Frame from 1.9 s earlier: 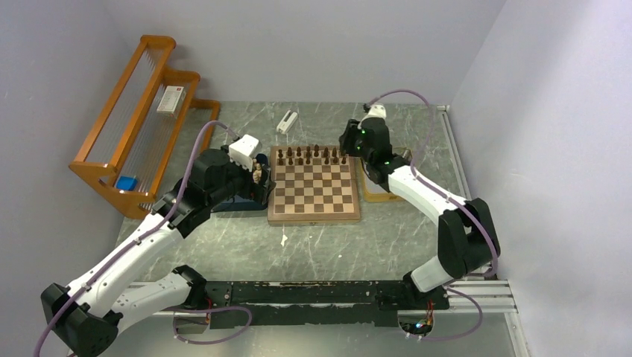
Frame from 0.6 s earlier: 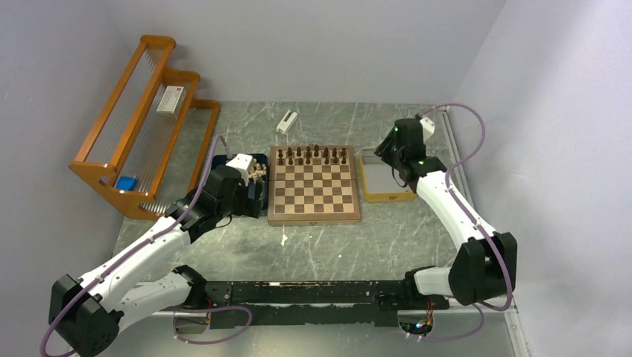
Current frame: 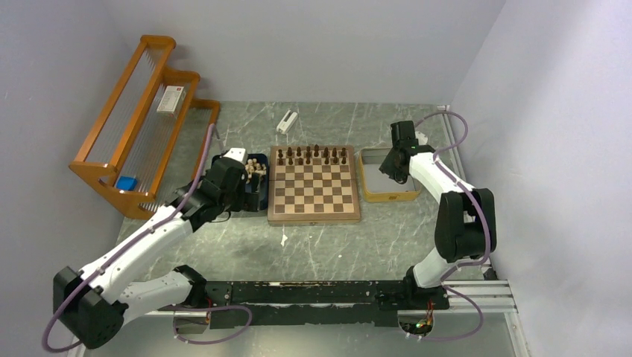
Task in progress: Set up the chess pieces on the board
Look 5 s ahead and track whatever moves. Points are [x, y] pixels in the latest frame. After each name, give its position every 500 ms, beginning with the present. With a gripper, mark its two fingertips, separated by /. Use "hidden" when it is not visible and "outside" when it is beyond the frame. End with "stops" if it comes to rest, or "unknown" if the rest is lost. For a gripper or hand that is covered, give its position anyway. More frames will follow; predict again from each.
robot's left gripper: [228, 197]/[257, 199] [230, 192]/[259, 197] [229, 186]/[259, 191] [228, 187]/[258, 192] [227, 187]/[257, 192] [224, 188]/[255, 193] [223, 188]/[254, 192] [223, 187]/[254, 192] [223, 187]/[253, 192] [223, 185]/[253, 192] [227, 181]/[257, 188]
robot's right gripper: [385, 172]/[391, 176] [397, 173]/[405, 185] [399, 183]/[405, 195] [407, 189]/[408, 190] [424, 177]/[424, 177] [422, 168]/[423, 168] [417, 162]/[417, 162] [409, 164]/[409, 164] [403, 158]/[412, 157] [390, 155]/[396, 151] [392, 159]/[395, 153]

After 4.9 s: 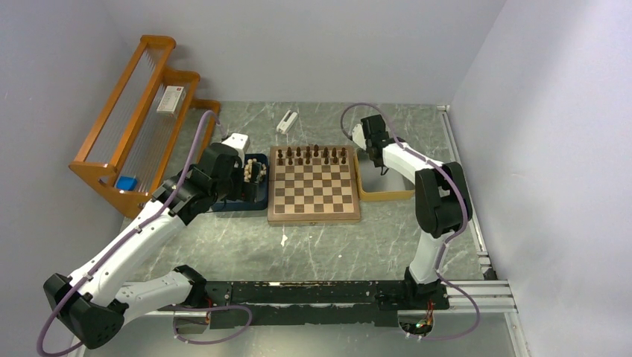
robot's left gripper: [227, 181]/[257, 188] [228, 182]/[258, 189] [229, 182]/[259, 190] [231, 183]/[260, 191] [231, 184]/[261, 191] [230, 185]/[259, 192] [228, 184]/[258, 191] [235, 192]/[263, 197] [245, 179]/[272, 186] [240, 177]/[267, 189] [240, 178]/[266, 191]
robot's right gripper: [391, 158]/[395, 152] [394, 158]/[396, 153] [397, 158]/[399, 153] [398, 164]/[400, 158] [397, 163]/[398, 158] [395, 161]/[396, 159] [387, 151]/[388, 149] [377, 145]/[378, 143] [351, 150]/[353, 149] [320, 177]/[322, 176] [312, 184]/[314, 183]

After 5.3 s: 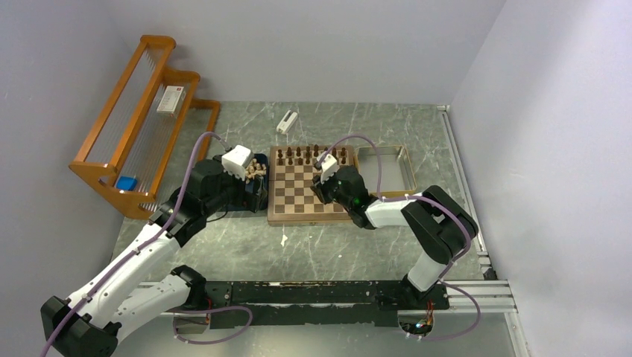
robot's right gripper: [311, 186]/[314, 183] [311, 186]/[319, 180] [314, 182]/[319, 179] [312, 189]/[320, 186] [312, 187]/[318, 185] [313, 187]/[316, 186] [313, 177]/[315, 176] [313, 171]/[316, 170] [318, 165]/[321, 165] stops

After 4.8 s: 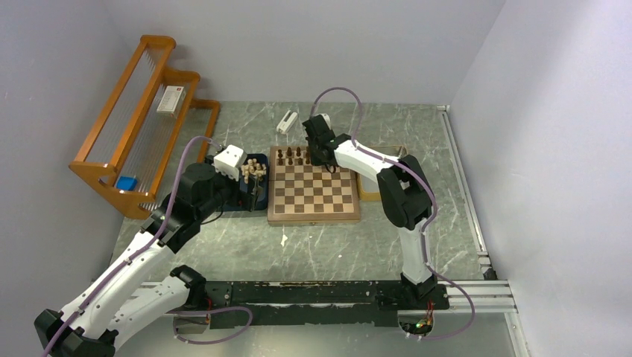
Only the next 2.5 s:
robot's right gripper: [317, 161]/[319, 161] [317, 160]/[319, 160] [316, 161]/[320, 161] [316, 163]/[320, 162] [315, 163]/[322, 162] [319, 164]/[341, 162]

